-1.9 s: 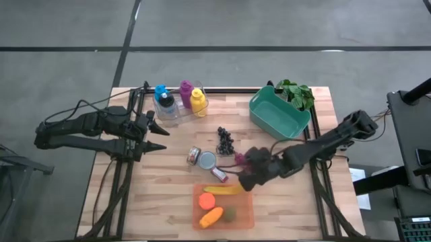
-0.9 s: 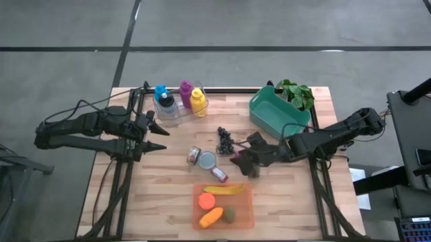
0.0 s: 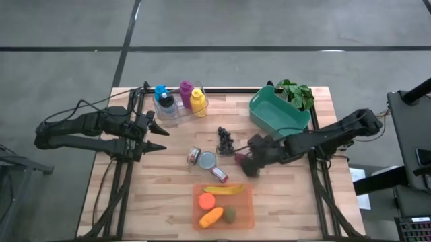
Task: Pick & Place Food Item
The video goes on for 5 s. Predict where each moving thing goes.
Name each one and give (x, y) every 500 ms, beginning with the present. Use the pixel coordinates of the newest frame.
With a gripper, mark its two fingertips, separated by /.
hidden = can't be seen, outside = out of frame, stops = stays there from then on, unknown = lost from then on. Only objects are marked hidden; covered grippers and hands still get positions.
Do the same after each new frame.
purple grape bunch: (246, 160) (246, 160) (246, 160) (246, 161) (245, 163) (245, 163) (245, 162) (244, 161) (240, 175) (237, 206) (236, 209)
robot's right gripper: (242, 160)/(250, 150) (244, 170)/(252, 160) (243, 171)/(251, 160) (242, 171)/(250, 160) (244, 169)/(250, 162) (245, 167)/(248, 163) (245, 164)/(248, 161) (244, 160)/(247, 156) (242, 176)/(242, 171) (238, 208)/(237, 202) (239, 214)/(237, 208)

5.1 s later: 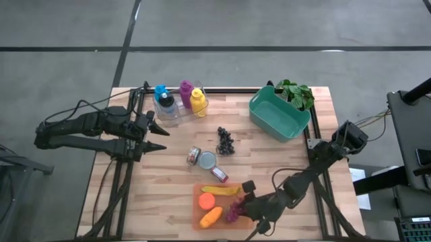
robot's right gripper: (239, 214)/(237, 208) (238, 212)/(236, 206) (238, 214)/(236, 204) (236, 210)/(235, 198) (231, 195)/(233, 184) (224, 175)/(228, 168) (229, 167)/(234, 159) (234, 157)/(239, 149) (230, 140)/(237, 135) (221, 143)/(228, 140) (218, 144)/(225, 141)

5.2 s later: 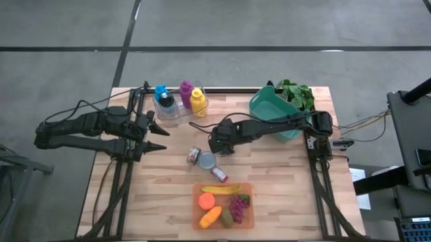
black grape bunch: (226, 142) (226, 142) (225, 142) (224, 142) (224, 141) (224, 140) (224, 134) (225, 127) (229, 134) (238, 157) (241, 175)
robot's right gripper: (220, 141)/(228, 137) (220, 144)/(228, 140) (220, 145)/(228, 142) (221, 144)/(227, 142) (223, 143)/(225, 142) (223, 142)/(224, 142) (223, 135)/(223, 135) (226, 127)/(227, 127) (232, 136)/(232, 135) (246, 164)/(246, 163) (246, 178)/(245, 177)

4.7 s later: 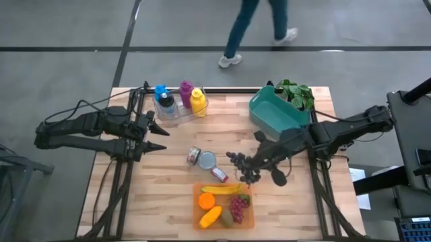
black grape bunch: (244, 167) (239, 181) (232, 195) (226, 203) (217, 204) stops
robot's right gripper: (248, 169)/(248, 168) (241, 182)/(240, 181) (233, 197)/(232, 196) (229, 205)/(227, 203) (231, 208)/(226, 201) (224, 193)/(221, 185) (225, 163)/(228, 156) (220, 167)/(225, 158) (217, 174)/(223, 164) (216, 177)/(223, 167) (216, 173)/(221, 167)

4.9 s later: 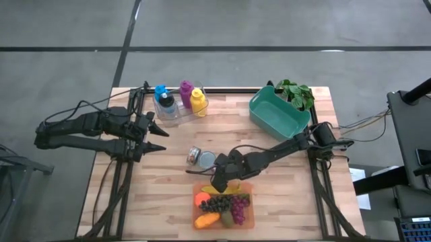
maroon and white can: hidden hidden hidden (246, 138) (264, 122) (277, 112) hidden hidden (285, 128) stops
robot's right gripper: (216, 174)/(221, 166) (217, 172)/(220, 168) (222, 167)/(225, 163) (234, 151)/(237, 147) (262, 123)/(266, 120) (280, 108)/(284, 107) (280, 116)/(284, 116) (281, 124)/(287, 124) (280, 123)/(286, 123) (278, 120)/(288, 121) (269, 106)/(279, 102)

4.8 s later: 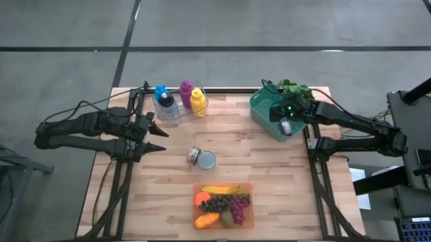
robot's right gripper: (275, 110)/(285, 109) (257, 110)/(264, 103) (245, 139)/(242, 126) (221, 143)/(213, 133) (203, 147)/(194, 138) (193, 153)/(184, 145) (196, 157)/(187, 150) (197, 158)/(188, 151) stops

